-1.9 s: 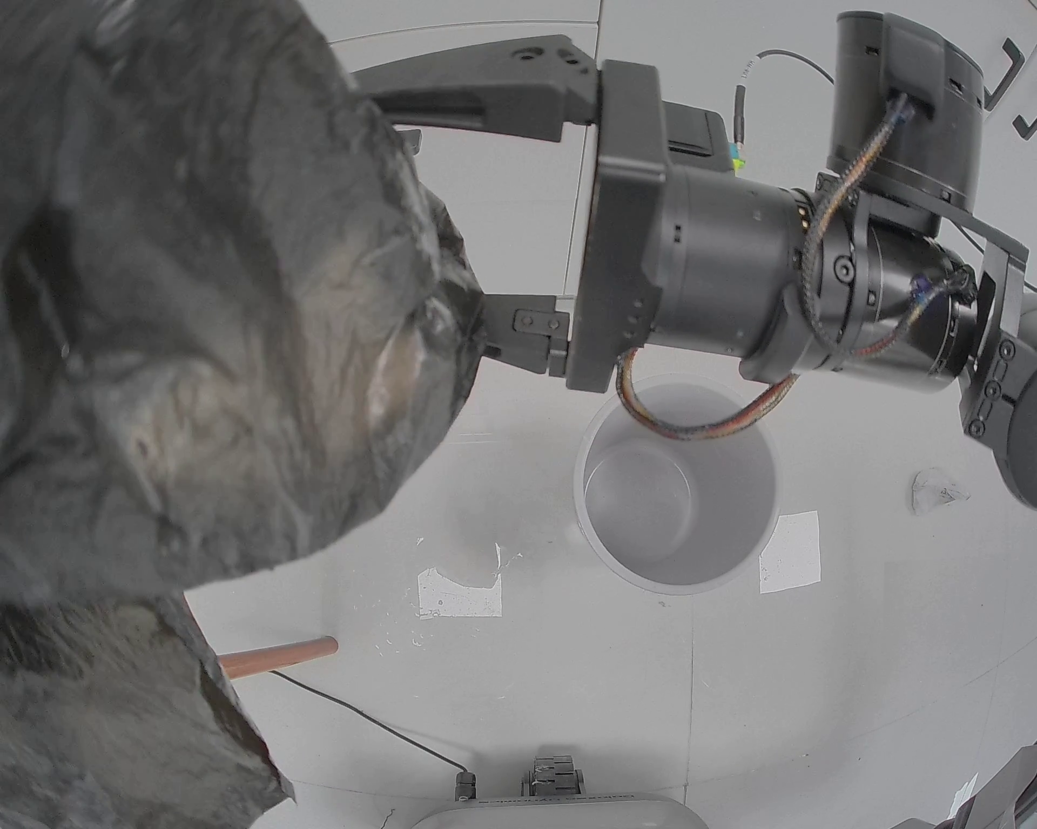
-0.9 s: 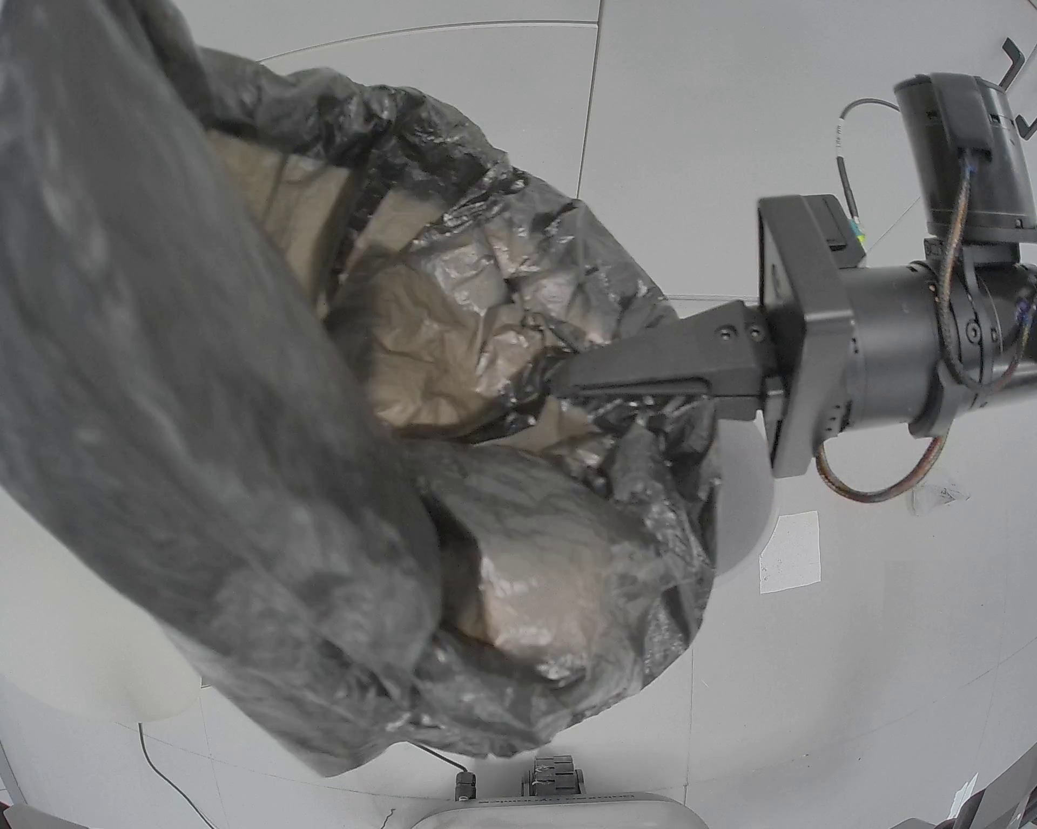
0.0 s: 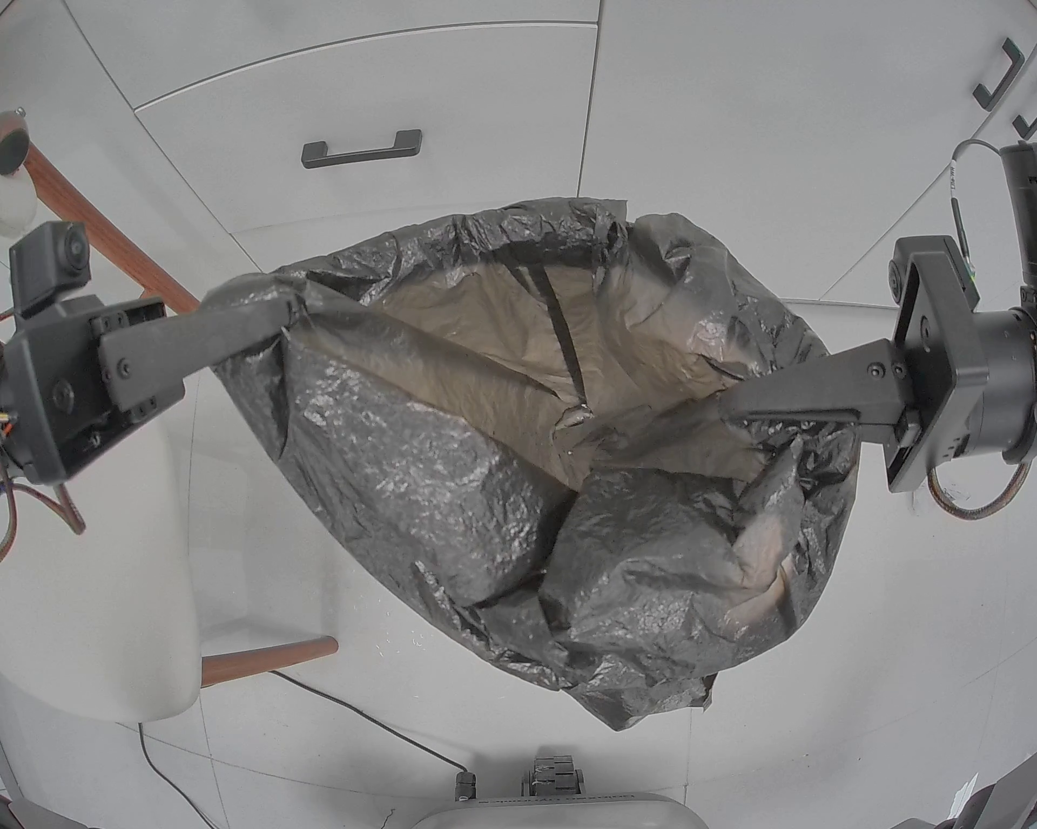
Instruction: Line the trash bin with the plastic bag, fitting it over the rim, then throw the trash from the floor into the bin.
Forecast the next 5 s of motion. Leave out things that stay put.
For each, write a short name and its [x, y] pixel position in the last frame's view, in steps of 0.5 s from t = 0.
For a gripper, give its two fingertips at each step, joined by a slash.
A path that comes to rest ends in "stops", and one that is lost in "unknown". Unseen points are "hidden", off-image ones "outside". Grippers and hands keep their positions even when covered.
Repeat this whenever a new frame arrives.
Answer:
black plastic bag: [551, 453] [575, 461] [607, 473] [639, 485] [667, 492] [682, 484] [696, 480] [713, 494] [716, 519] [707, 516] [712, 457]
crumpled white trash: [937, 491] [937, 491] hidden hidden hidden hidden [937, 512] [938, 529] [938, 531] hidden [938, 531]
robot's left gripper: [267, 308]/[263, 309] [306, 328]/[307, 330] [355, 377]/[358, 380] [414, 352]/[418, 353] [493, 360]/[497, 361] [533, 342]/[537, 342] [521, 323]/[524, 323] [559, 351]/[563, 351] [591, 439]/[595, 440] [569, 406]/[573, 407] [555, 298]/[559, 298]
robot's right gripper: [727, 395]/[727, 401] [732, 406]/[732, 411] [732, 412]/[732, 417] [754, 475]/[754, 477] [794, 510]/[795, 511] [811, 487]/[812, 488] [810, 481]/[811, 482] [820, 484]/[821, 484] [804, 534]/[805, 533] [793, 518]/[794, 518] [816, 404]/[817, 403]

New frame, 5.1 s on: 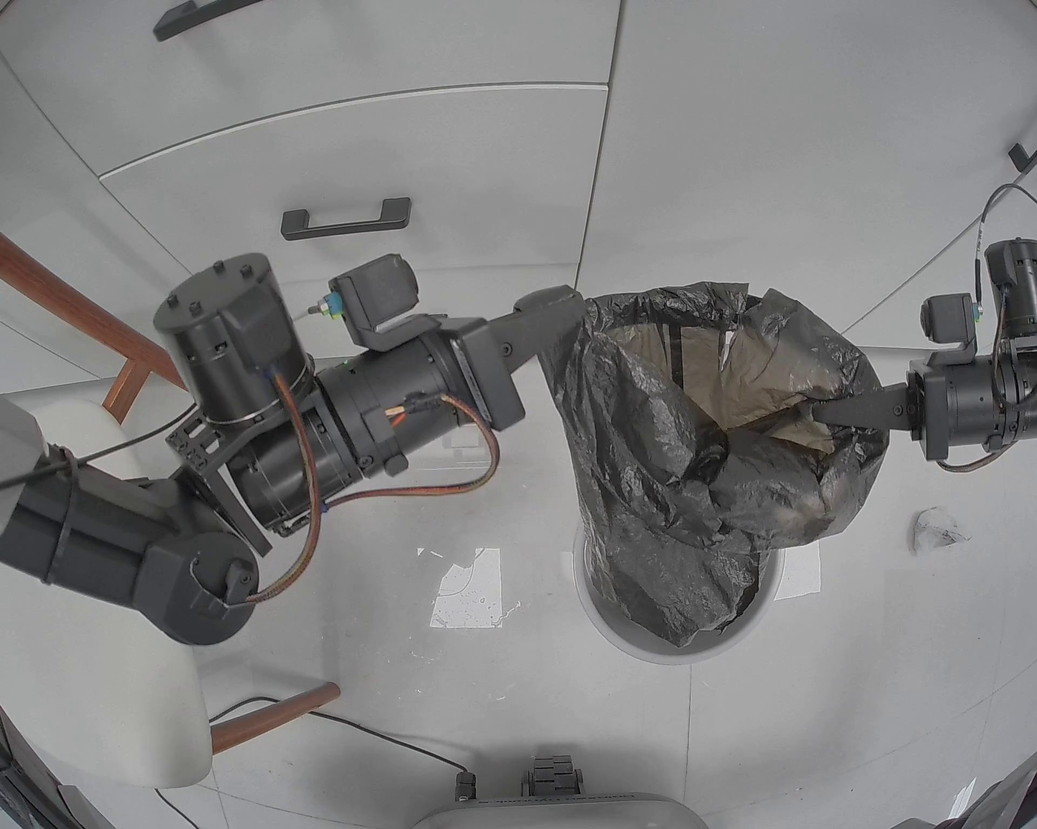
black plastic bag: [713, 445] [710, 494] [697, 515] [680, 495] [674, 528] [670, 557] [672, 567] [657, 561] [662, 565] [667, 569] [677, 583]
robot's left gripper: [561, 309]/[565, 309] [591, 405]/[595, 405] [572, 436]/[574, 436] [537, 402]/[540, 401] [543, 513]/[545, 513] [549, 541]/[552, 542] [553, 566]/[556, 567] [547, 576]/[550, 576] [554, 578]/[573, 582] [507, 542]/[580, 546] [491, 508]/[564, 508]
robot's right gripper: [817, 409]/[817, 408] [788, 491]/[789, 489] [775, 520]/[776, 519] [774, 492]/[775, 492] [759, 559]/[760, 559] [761, 581]/[762, 580] [764, 589]/[765, 589] [755, 598]/[771, 581] [757, 593]/[773, 577] [765, 574]/[782, 559] [757, 570]/[774, 556]

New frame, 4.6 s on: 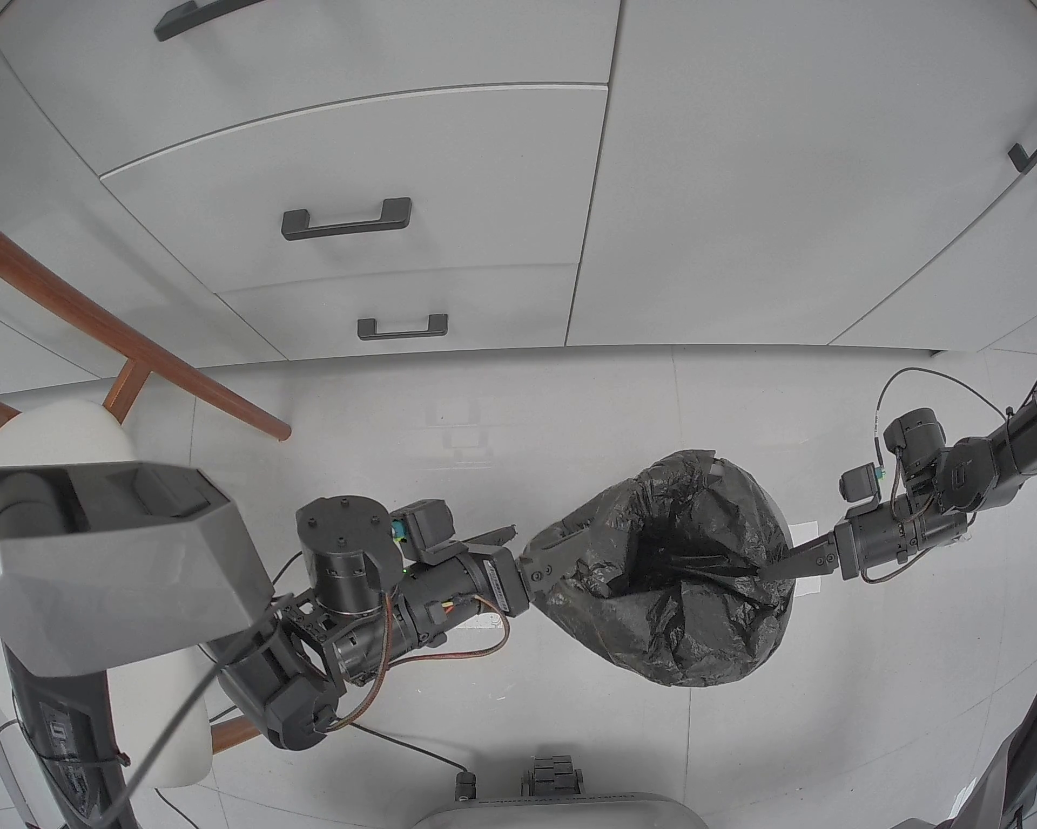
black plastic bag: [668, 570] [675, 584] [667, 586] [680, 581] [685, 581] [675, 582] [664, 583] [664, 583] [664, 579] [663, 536] [663, 492]
gray round trash bin: [687, 555] hidden [680, 570] [677, 565] [677, 565] [677, 565] [677, 565] [677, 565] [677, 561] [676, 520] [674, 478]
crumpled white trash: [938, 531] [938, 531] [938, 531] [938, 531] [938, 531] [938, 531] [938, 531] [938, 531] [938, 529] [936, 501] [935, 474]
robot's left gripper: [502, 535]/[575, 537] [490, 507]/[563, 506] [483, 491]/[556, 488] [471, 477]/[543, 473] [462, 473]/[533, 467] [422, 464]/[492, 453] [331, 548]/[413, 578] [237, 616]/[321, 649] [274, 472]/[372, 467] [328, 438]/[444, 404] [164, 492]/[255, 491]
robot's right gripper: [764, 570]/[781, 555] [758, 569]/[771, 559] [765, 559]/[766, 559] [804, 527]/[804, 527] [809, 530]/[813, 528] [805, 529]/[825, 523] [791, 541]/[813, 514] [811, 615]/[835, 570] [833, 644]/[853, 597] [841, 640]/[859, 596] [847, 634]/[863, 588]

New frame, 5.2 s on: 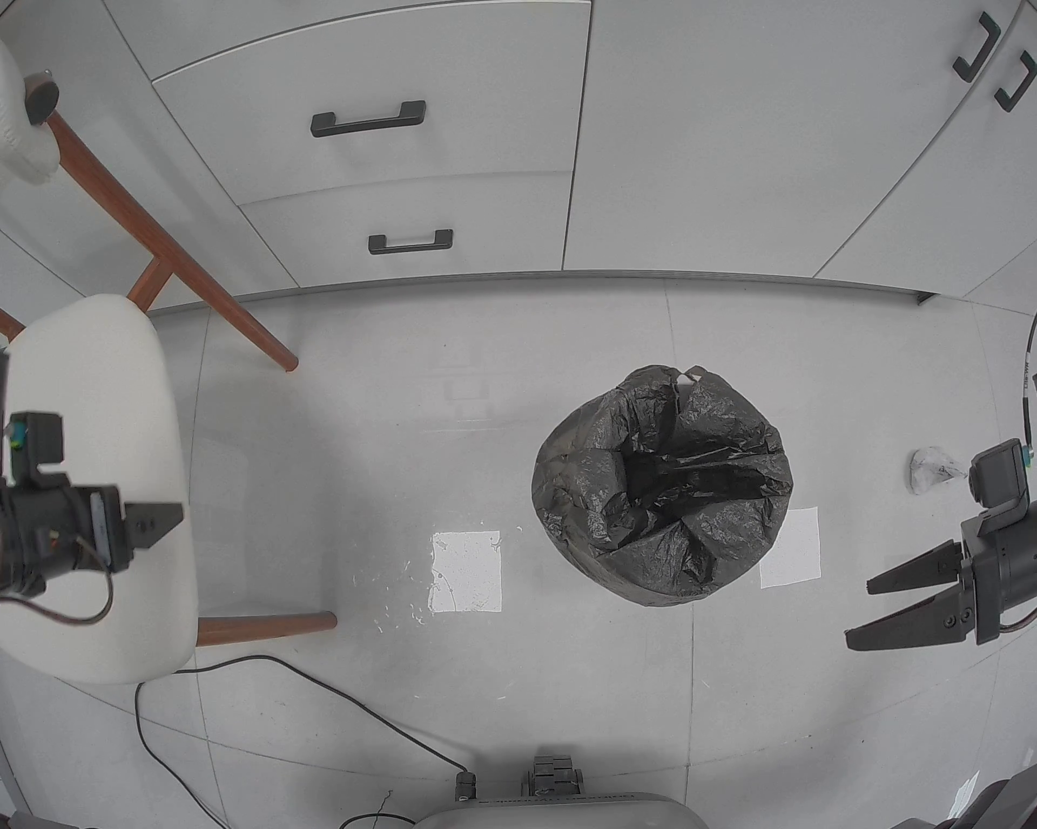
black plastic bag: [663, 486] [663, 486] [663, 486] [663, 487] [663, 496] [661, 513] stops
gray round trash bin: [674, 471] [674, 471] [674, 471] [674, 472] [674, 481] [674, 497] stops
crumpled white trash: [935, 470] [935, 470] hidden hidden hidden hidden [937, 491] stops
robot's left gripper: [87, 513]/[170, 516] [74, 650]/[145, 669] [90, 709]/[161, 751] [69, 699]/[157, 765] [51, 695]/[134, 745] stops
robot's right gripper: [852, 633]/[867, 586] [847, 600]/[862, 549] [754, 555]/[781, 514] [702, 554]/[734, 528] [682, 535]/[716, 511] [646, 555]/[682, 533] [615, 540]/[649, 522] [620, 601]/[653, 578] [618, 563]/[651, 540] [590, 549]/[620, 522] [570, 552]/[601, 527]

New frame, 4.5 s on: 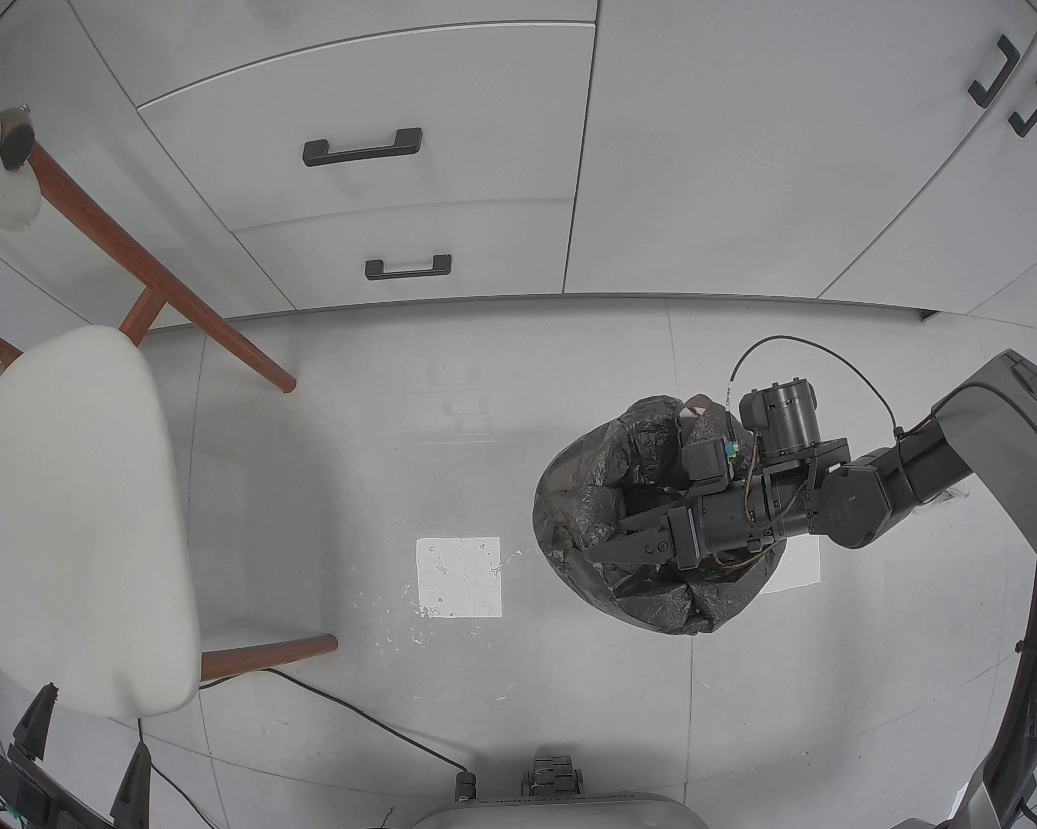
black plastic bag: [661, 516] [664, 511] [668, 506] [671, 500] [668, 504] [665, 508] [663, 510] [663, 510] [656, 511] [597, 514] [509, 517]
gray round trash bin: [674, 500] [678, 495] [682, 491] [685, 486] [682, 489] [678, 493] [676, 495] [676, 495] [669, 496] [610, 499] [522, 502]
crumpled white trash: [937, 491] [937, 491] [937, 491] [937, 491] [937, 491] [937, 491] [937, 491] hidden hidden [910, 495] [873, 500]
robot's right gripper: [590, 549]/[620, 522] [570, 552]/[601, 527] [644, 502]/[673, 486] [656, 428]/[684, 426] [634, 495]/[658, 485] [625, 574]/[650, 557] [638, 612]/[662, 596] [677, 530]/[698, 515] [827, 502]/[846, 493] [889, 545]/[916, 533] [902, 565]/[934, 555]

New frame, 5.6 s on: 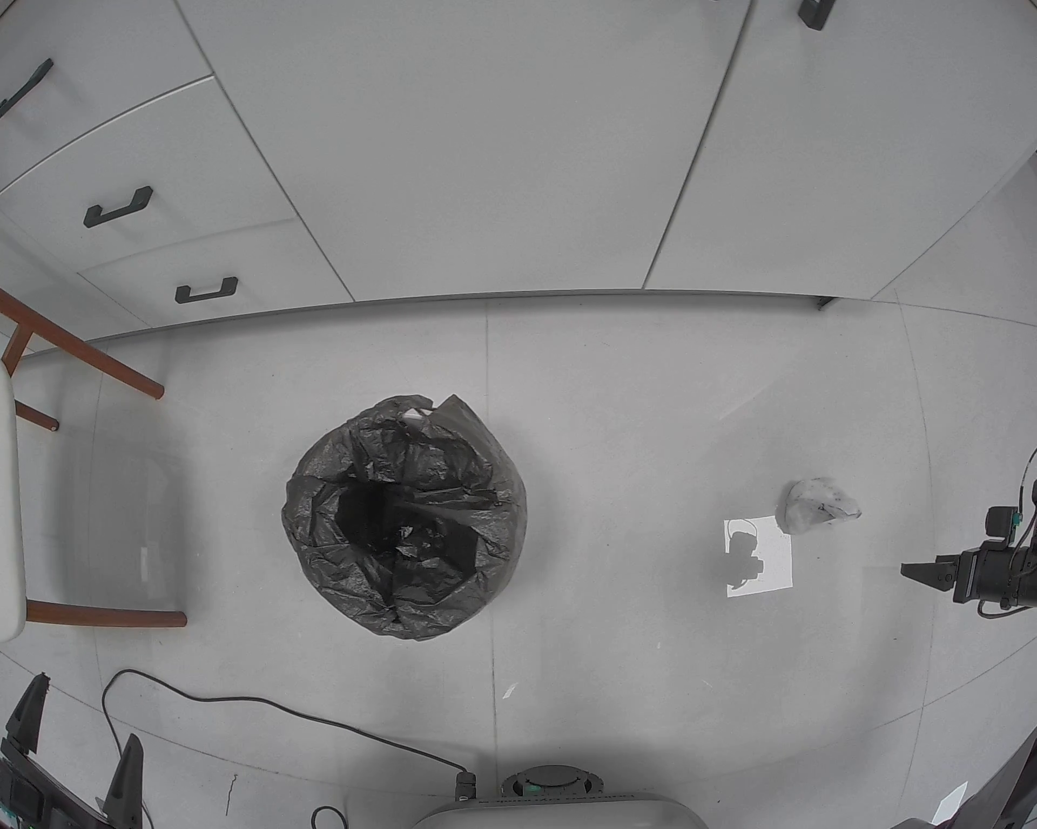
black plastic bag: [405, 518] [379, 525] [381, 494] [382, 464] [383, 438] [383, 445] stops
gray round trash bin: [416, 504] [391, 512] [391, 482] [392, 452] [393, 427] [393, 434] stops
crumpled white trash: [820, 505] [800, 508] [799, 487] [798, 465] [797, 447] [800, 452] [802, 458] [804, 468] [806, 473] stops
robot's right gripper: [905, 568]/[937, 560] [890, 568]/[922, 559] [885, 572]/[916, 564] [879, 567]/[910, 560] [880, 528]/[914, 539] [869, 444]/[904, 470] [844, 432]/[880, 461] [820, 479]/[860, 515] [795, 571]/[839, 604] [796, 546]/[826, 579] [811, 569]/[841, 597]

